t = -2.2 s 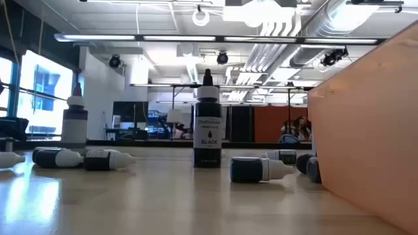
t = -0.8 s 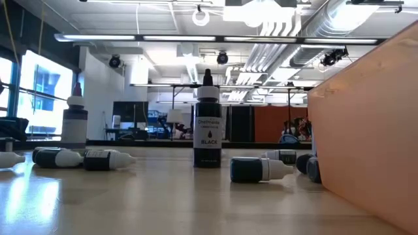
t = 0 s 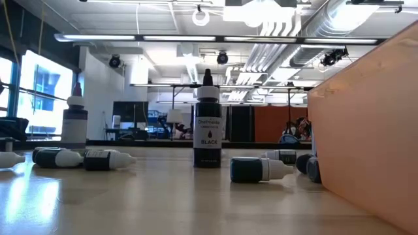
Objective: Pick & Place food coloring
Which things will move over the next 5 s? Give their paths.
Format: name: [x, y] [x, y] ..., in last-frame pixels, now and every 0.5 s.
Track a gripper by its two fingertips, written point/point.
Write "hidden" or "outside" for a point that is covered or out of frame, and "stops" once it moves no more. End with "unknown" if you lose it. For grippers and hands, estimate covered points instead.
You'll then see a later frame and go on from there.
robot's left gripper: outside outside outside outside outside outside outside outside outside outside [122, 12]/[119, 7]
robot's right gripper: outside outside outside outside outside outside outside outside outside outside [282, 14]/[282, 15]

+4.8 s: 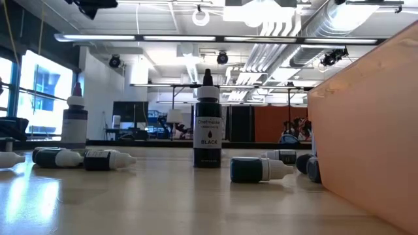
blue-capped food coloring bottle: [320, 128] [320, 128] [320, 128] [320, 128] [318, 128] [312, 126] [279, 65] [304, 15] [336, 58] [343, 104] [336, 109]
robot's left gripper: [118, 6]/[116, 3] [122, 12]/[119, 7] [117, 21]/[114, 16] [115, 24]/[112, 19] stops
robot's right gripper: outside [274, 43]/[276, 45] [308, 94]/[310, 94] [315, 107]/[317, 107] [313, 110]/[313, 110] [307, 107]/[307, 107] [277, 47]/[277, 49] outside outside/[320, 5] [320, 51]/[314, 57] [315, 49]/[306, 61]

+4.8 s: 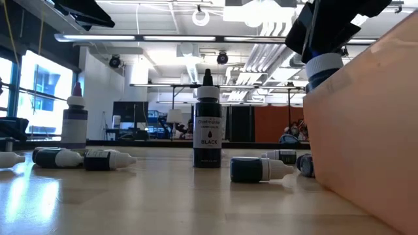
blue-capped food coloring bottle: [333, 108] [341, 111] [347, 113] stops
robot's left gripper: [114, 25]/[110, 20] [114, 25]/[110, 20] [114, 25]/[110, 20] [115, 27]/[111, 22] [116, 29]/[112, 24] [117, 31]/[113, 26] [117, 31]/[113, 27] [117, 31]/[113, 27] [116, 32]/[112, 28] [112, 36]/[108, 32] [112, 36]/[108, 32]
robot's right gripper: [314, 50]/[306, 60] [321, 31]/[310, 46] outside/[328, 7] [331, 71]/[326, 72] [342, 86]/[339, 87] [353, 85]/[349, 86] [352, 85]/[348, 86] [350, 86]/[347, 86] [348, 86]/[346, 86] [345, 87]/[344, 86] [344, 85]/[344, 85]

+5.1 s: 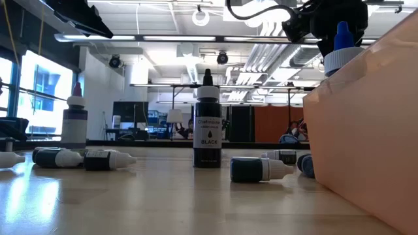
robot's right gripper: [342, 85]/[343, 84] [343, 85]/[345, 84] [347, 85]/[350, 83] [349, 85]/[351, 84] [351, 84]/[355, 83] [345, 84]/[350, 82] [364, 101]/[368, 98] [361, 105]/[365, 102] [345, 95]/[349, 94] [362, 101]/[366, 100] [376, 99]/[379, 97]

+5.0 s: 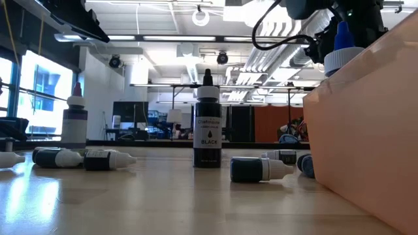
robot's left gripper: [108, 41]/[104, 37] [115, 33]/[112, 28] stops
robot's right gripper: [376, 99]/[379, 97] [365, 101]/[367, 99] [359, 102]/[360, 101] [357, 102]/[358, 100] [359, 102]/[361, 101] [353, 102]/[356, 101] [338, 104]/[342, 102] [339, 104]/[343, 103] [344, 104]/[348, 102] stops

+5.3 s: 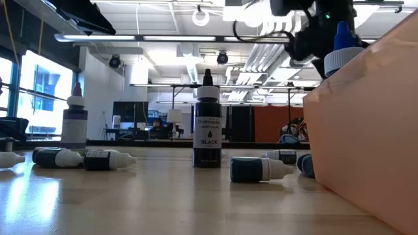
blue-capped food coloring bottle: [347, 113] [347, 113] [352, 113] [360, 114] stops
robot's left gripper: [115, 33]/[111, 28] [115, 33]/[111, 28] [115, 33]/[111, 28] [115, 33]/[111, 28] [115, 33]/[111, 28] [115, 33]/[111, 29] [115, 33]/[111, 29] [115, 33]/[111, 29] [119, 30]/[115, 26] [121, 28]/[118, 24] [88, 71]/[80, 65]
robot's right gripper: [337, 97]/[339, 97] [330, 15]/[332, 18] outside outside outside outside outside outside stops

